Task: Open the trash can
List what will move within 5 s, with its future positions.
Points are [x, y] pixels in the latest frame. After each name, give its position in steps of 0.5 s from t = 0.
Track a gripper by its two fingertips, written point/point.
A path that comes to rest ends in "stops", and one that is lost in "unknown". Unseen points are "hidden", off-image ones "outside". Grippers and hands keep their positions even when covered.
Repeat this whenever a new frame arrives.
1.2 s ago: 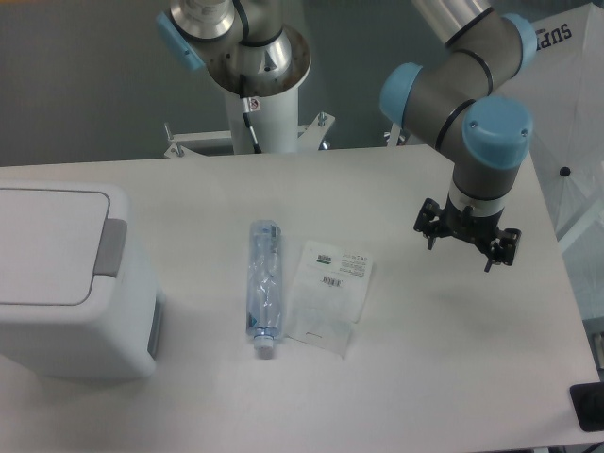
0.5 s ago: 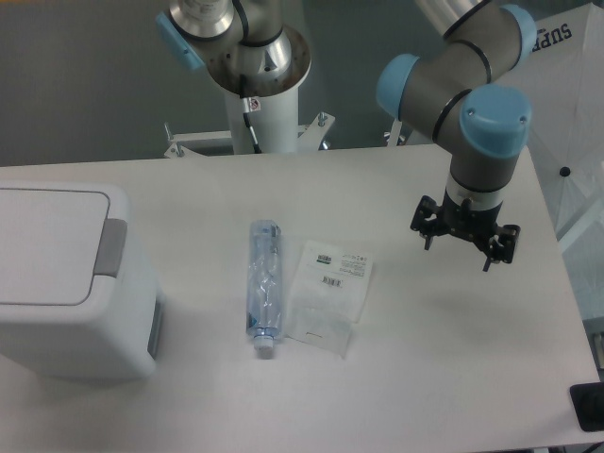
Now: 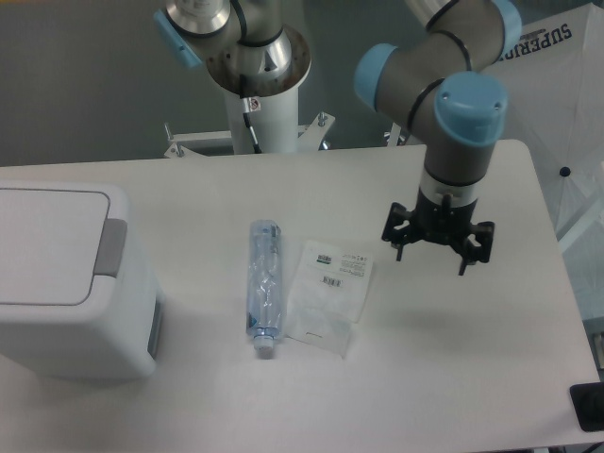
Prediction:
gripper: [464, 270]/[406, 258] [421, 274]/[360, 271] [345, 283]/[280, 277] [286, 285]/[212, 272] [236, 272]/[163, 257] [191, 269]/[120, 253] [189, 268]/[120, 252] [189, 265]/[120, 250] [189, 267]/[121, 251] [197, 265]/[128, 251] [240, 264]/[169, 253]

